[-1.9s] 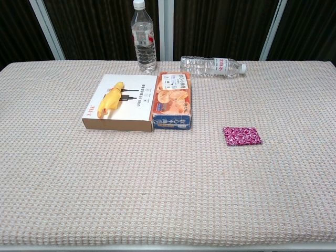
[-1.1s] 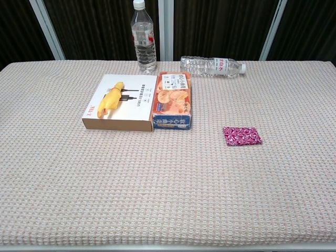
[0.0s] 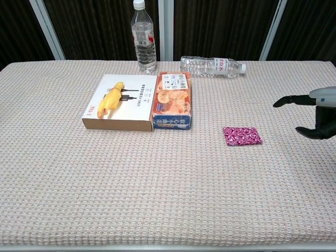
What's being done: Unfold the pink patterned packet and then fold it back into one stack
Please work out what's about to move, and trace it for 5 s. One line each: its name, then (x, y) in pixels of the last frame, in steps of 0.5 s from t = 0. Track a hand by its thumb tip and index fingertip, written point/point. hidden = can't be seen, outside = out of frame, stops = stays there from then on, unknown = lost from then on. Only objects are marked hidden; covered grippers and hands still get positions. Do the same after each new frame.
pink patterned card: (242, 136) (242, 136) (242, 136) (243, 136) (252, 137) (269, 137) (285, 137) (289, 138) stops
pink patterned card: (242, 136) (242, 136) (242, 136) (242, 136) (245, 137) (247, 137) stops
grey and black robot hand: (297, 129)/(274, 106) (273, 146)/(255, 126) (259, 148)/(244, 130) (255, 150)/(242, 135) (263, 150)/(251, 137) (279, 149)/(267, 137) (295, 149)/(283, 137) (309, 147)/(298, 137) (291, 138)/(278, 128) (268, 144)/(258, 134) (259, 146)/(249, 137)

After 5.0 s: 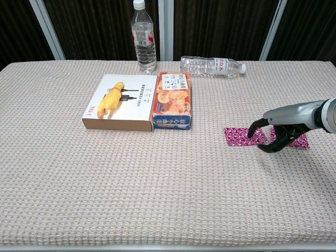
pink patterned card: (249, 136) (246, 132) (244, 131) (244, 130) (244, 130) (245, 130) (245, 130) (229, 112) (227, 111) stops
grey and black robot hand: (259, 146)/(249, 137) (254, 139)/(246, 131) (249, 134)/(243, 126) (252, 134)/(246, 126) (256, 138)/(252, 134) (258, 143)/(256, 141) (256, 140)/(256, 139) (253, 137)/(246, 130) (251, 127)/(245, 119) (253, 120)/(246, 104) (254, 124)/(248, 102)

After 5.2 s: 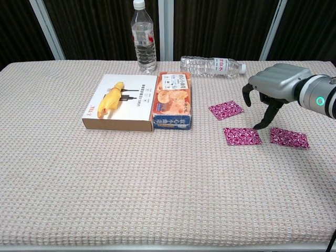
pink patterned card: (243, 137) (243, 137) (243, 137) (243, 137) (243, 137) (243, 136) (244, 134) (264, 127) (292, 129) (298, 133) (294, 136)
grey and black robot hand: (254, 128)/(249, 106) (254, 139)/(249, 118) (248, 143)/(244, 123) (244, 145)/(241, 125) (243, 146)/(241, 127) (243, 146)/(241, 127) (244, 144)/(243, 125) (264, 137)/(263, 118) (291, 138)/(292, 119) (296, 142)/(298, 124) (292, 145)/(293, 127)

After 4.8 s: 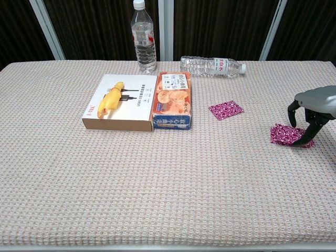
grey and black robot hand: (293, 144)/(294, 127) (291, 146)/(292, 128) (291, 145)/(290, 125) (282, 128)/(281, 108) (260, 115)/(253, 94) (238, 110)/(225, 90) (230, 113)/(217, 94) (233, 114)/(219, 96) (236, 117)/(223, 99) (235, 119)/(222, 101) (236, 118)/(221, 102)

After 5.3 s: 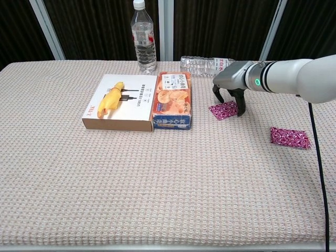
pink patterned card: (226, 110) (227, 112) (227, 109) (236, 104) (271, 108) (310, 118) (311, 122) (307, 125) (301, 129) (295, 132) (290, 132)
grey and black robot hand: (239, 115)/(223, 102) (240, 116)/(224, 104) (241, 112)/(224, 100) (252, 108)/(235, 94) (289, 114)/(271, 98) (329, 127)/(310, 108) (329, 132)/(313, 113) (323, 136)/(310, 117) (316, 140)/(305, 121) (309, 144)/(300, 124) (302, 145)/(295, 124)

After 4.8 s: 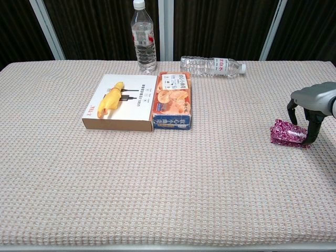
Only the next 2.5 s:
pink patterned card: (291, 131) (289, 132) (285, 135) stops
grey and black robot hand: (303, 144)/(295, 124) (301, 145)/(293, 125) (296, 145)/(288, 124) (298, 127)/(293, 105) (335, 115)/(335, 96) outside

